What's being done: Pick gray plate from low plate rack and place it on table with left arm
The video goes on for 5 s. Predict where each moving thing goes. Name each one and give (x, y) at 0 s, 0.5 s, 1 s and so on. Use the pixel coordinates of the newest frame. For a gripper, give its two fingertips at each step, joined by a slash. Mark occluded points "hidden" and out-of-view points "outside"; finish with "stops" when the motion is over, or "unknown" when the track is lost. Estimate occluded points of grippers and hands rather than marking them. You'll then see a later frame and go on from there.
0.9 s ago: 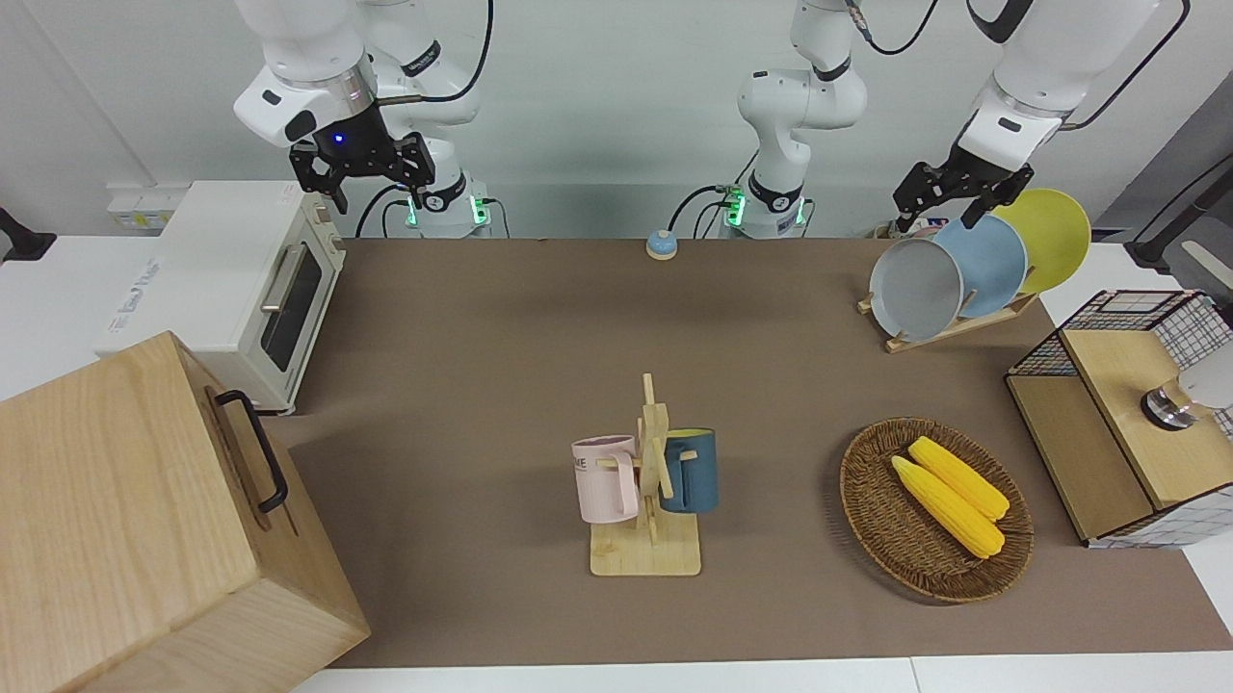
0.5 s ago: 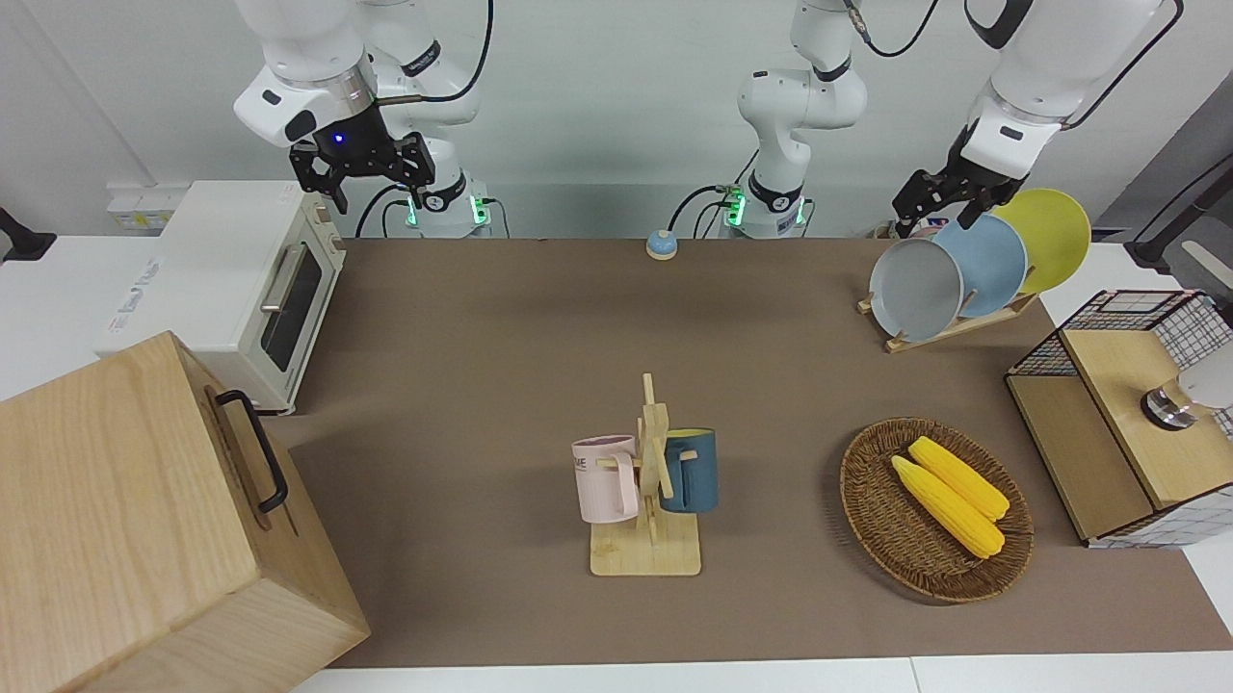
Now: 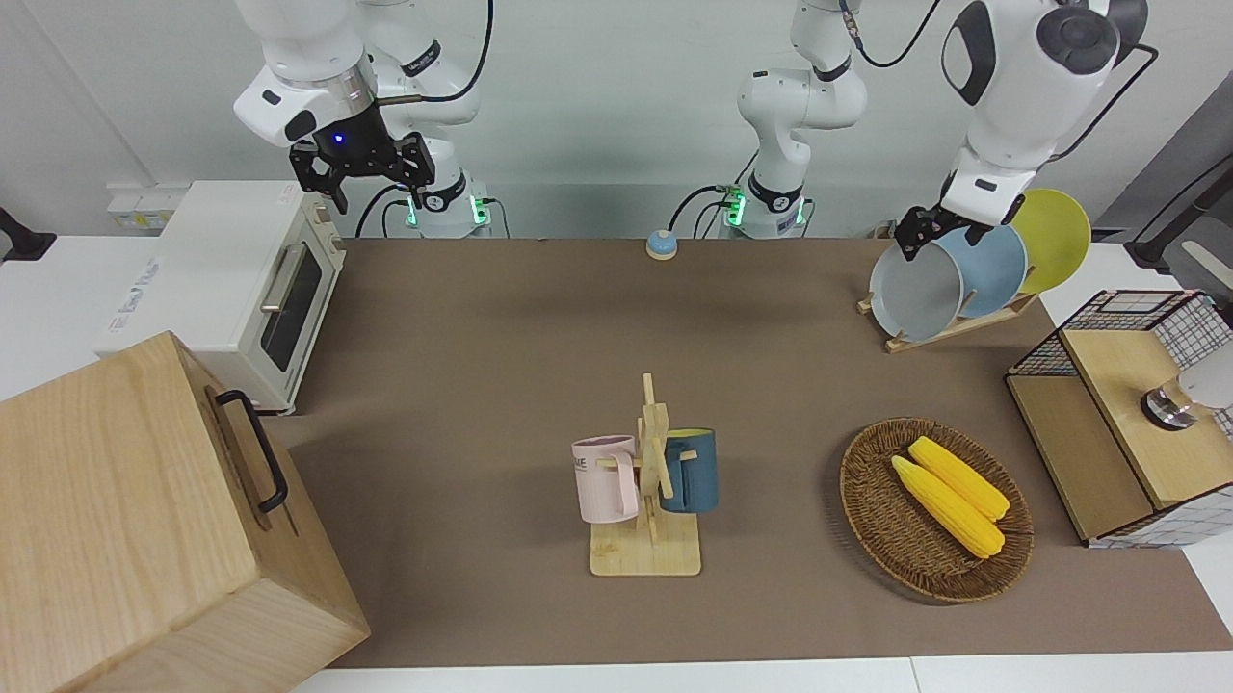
gray plate: (917, 289) (917, 289) (915, 289) (915, 289) (928, 278) (904, 267) (835, 269) (779, 284) (765, 303) (767, 319) (771, 327)
right gripper: (909, 260)/(971, 244) (911, 276)/(973, 259) (919, 270)/(958, 259) (928, 263)/(945, 259) (940, 248)/(948, 248) (917, 238)/(925, 242) (854, 240)/(860, 249) (802, 257)/(804, 268) (788, 280)/(790, 290) (787, 288)/(789, 299) (817, 291)/(824, 296)

